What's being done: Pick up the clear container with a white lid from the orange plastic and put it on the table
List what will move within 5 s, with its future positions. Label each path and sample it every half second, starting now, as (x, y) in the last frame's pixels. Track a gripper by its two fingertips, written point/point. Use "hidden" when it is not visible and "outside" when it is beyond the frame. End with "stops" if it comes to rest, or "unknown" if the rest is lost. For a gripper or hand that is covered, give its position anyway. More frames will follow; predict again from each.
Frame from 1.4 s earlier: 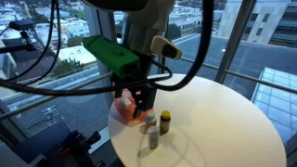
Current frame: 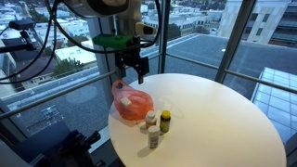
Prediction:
clear container with white lid: (129, 107) (129, 107) (129, 107) (129, 107) (129, 107) (129, 107) (127, 106) (127, 103) (129, 97) (131, 91) (131, 95)
gripper: (140, 84)/(125, 78) (141, 89)/(128, 83) (141, 89)/(128, 84) (139, 91)/(126, 87) (136, 100)/(124, 95) (134, 106)/(122, 101) (130, 106)/(120, 102) (129, 105)/(121, 101) (133, 98)/(124, 95) (138, 90)/(129, 86) (138, 94)/(129, 89)

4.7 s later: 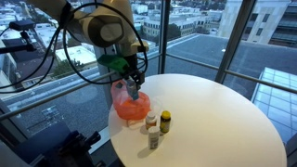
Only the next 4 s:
clear container with white lid: (132, 90) (131, 98) (133, 112) (133, 122) (138, 126) stops
gripper: (138, 90)/(129, 85) (138, 99)/(129, 93) (139, 113)/(130, 106) (139, 123)/(130, 116) (143, 127)/(134, 119) (144, 127)/(135, 119) (146, 124)/(133, 115) (145, 119)/(131, 109) (139, 113)/(125, 103)

